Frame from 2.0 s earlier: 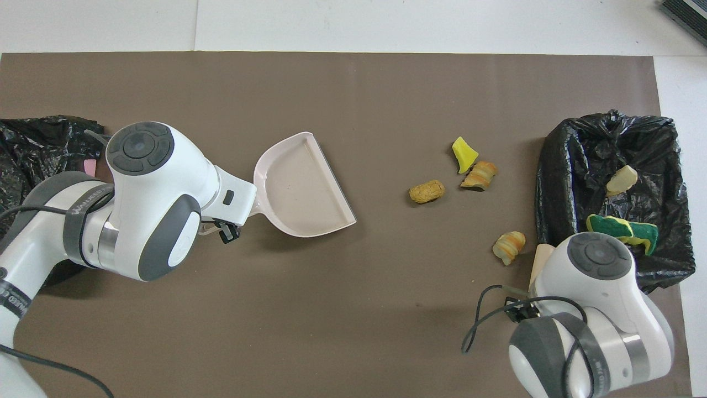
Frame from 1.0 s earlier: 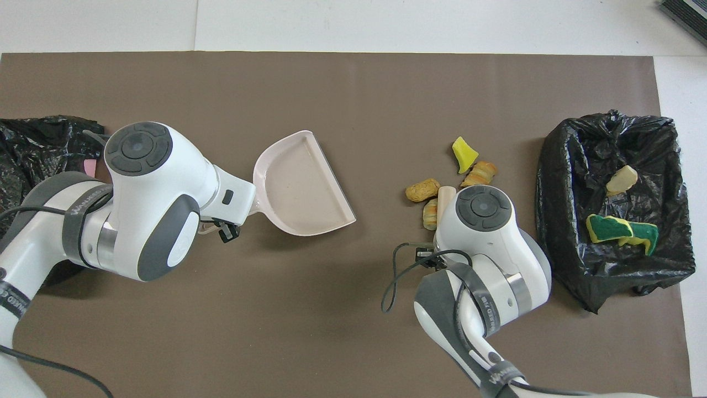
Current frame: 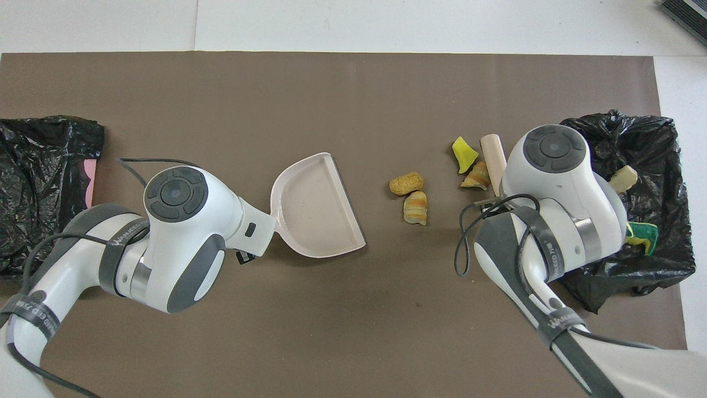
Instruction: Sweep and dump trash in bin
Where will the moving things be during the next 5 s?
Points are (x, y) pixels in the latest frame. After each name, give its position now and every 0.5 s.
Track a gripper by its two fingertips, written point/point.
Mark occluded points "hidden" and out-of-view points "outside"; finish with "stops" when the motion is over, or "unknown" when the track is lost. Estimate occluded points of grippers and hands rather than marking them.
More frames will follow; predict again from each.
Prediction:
beige dustpan: (306, 212) (308, 214) (309, 214) (309, 214) (309, 214) (309, 214) (309, 214) (309, 214) (302, 205) (226, 185) (138, 165)
beige hand brush: (506, 197) (515, 193) (456, 209) (393, 229) (366, 238) (389, 214) (399, 194) (357, 228) (392, 226) (388, 244) (373, 269)
yellow sponge scrap: (464, 154) (464, 154) (417, 160) (367, 167) (354, 164) (361, 159) (355, 162) (304, 182) (294, 176) (214, 157) (122, 137)
brown nugget: (407, 184) (407, 184) (384, 185) (344, 194) (296, 210) (294, 209) (294, 209) (294, 209) (287, 201) (211, 184) (124, 167)
striped croissant piece: (415, 208) (415, 208) (393, 216) (353, 228) (312, 236) (312, 235) (312, 235) (312, 235) (309, 225) (242, 201) (164, 177)
striped croissant piece: (479, 176) (477, 177) (430, 193) (371, 216) (333, 234) (335, 233) (335, 233) (334, 233) (331, 219) (264, 189) (186, 158)
robot's left gripper: (249, 239)/(244, 226) (252, 243)/(247, 230) (252, 242)/(247, 230) (252, 242)/(247, 230) (252, 243)/(247, 230) (253, 243)/(248, 230) (253, 243)/(248, 230) (253, 243)/(248, 231) (253, 243)/(245, 231) (210, 221)/(199, 211) (103, 224)/(88, 218)
robot's right gripper: (514, 215)/(503, 217) (525, 206)/(514, 209) (466, 219)/(455, 222) (398, 245)/(388, 248) (367, 263)/(357, 266) (420, 219)/(409, 222) (412, 204)/(402, 208) (370, 243)/(361, 249) (409, 236)/(399, 240) (437, 256)/(425, 261) (391, 291)/(378, 293)

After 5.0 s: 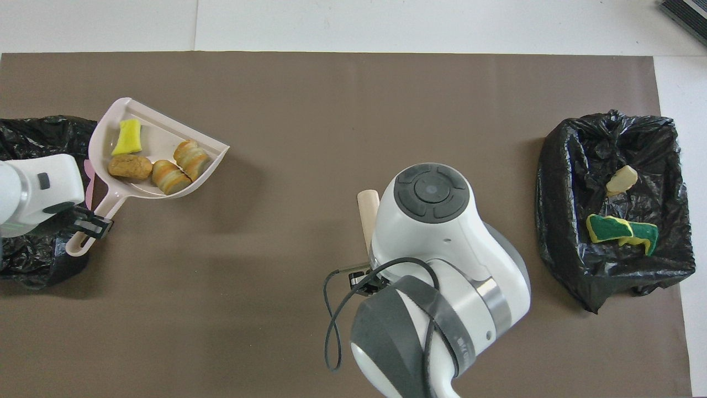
beige dustpan: (144, 165) (37, 169) (11, 187) (5, 209) hidden hidden (13, 171) (78, 136) (224, 125) (300, 148) (342, 170)
beige hand brush: (376, 265) (330, 307) hidden hidden hidden (324, 332) stops
yellow sponge scrap: (128, 137) (23, 142) hidden hidden hidden (3, 178) hidden hidden hidden (3, 178) (3, 178)
brown nugget: (129, 167) (24, 173) hidden hidden hidden (15, 201) hidden (15, 201) hidden (15, 201) (15, 201)
striped croissant piece: (169, 177) (57, 179) hidden hidden hidden (20, 230) (20, 230) (20, 230) hidden hidden (20, 230)
striped croissant piece: (191, 159) (79, 155) (44, 172) (29, 194) (31, 201) (47, 194) (49, 193) (49, 193) hidden hidden (49, 193)
robot's left gripper: (110, 224)/(95, 217) outside outside outside outside outside outside (7, 191)/outside (216, 189)/(198, 188) (322, 201)/(308, 201) (344, 218)/(330, 217)
robot's right gripper: (393, 289)/(381, 291) (335, 332)/(323, 333) (323, 347)/(312, 347) (333, 346)/(302, 347) (367, 301)/(319, 300) (445, 239)/(394, 247) (537, 197)/(484, 202) (613, 175)/(558, 170) (661, 169)/(602, 159) (676, 174)/(616, 169) (683, 181)/(622, 176)

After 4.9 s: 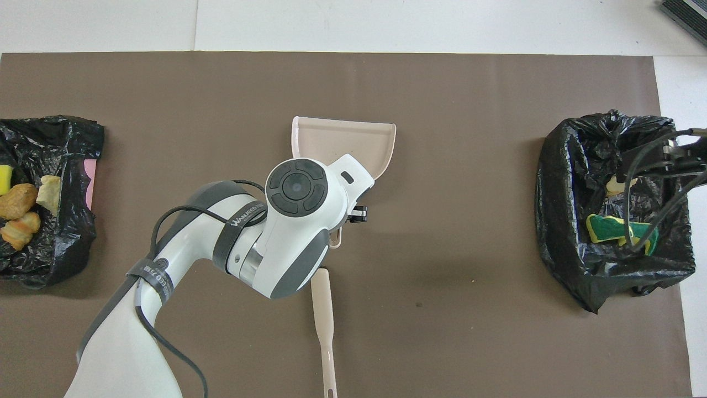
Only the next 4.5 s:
robot's left gripper: (343, 216)/(329, 215) (349, 225)/(336, 225) (349, 217)/(308, 220) (274, 199)/(232, 206) (169, 197)/(123, 199) (86, 192)/(31, 189) (45, 192)/outside (25, 199)/outside (27, 193)/outside (38, 194)/outside

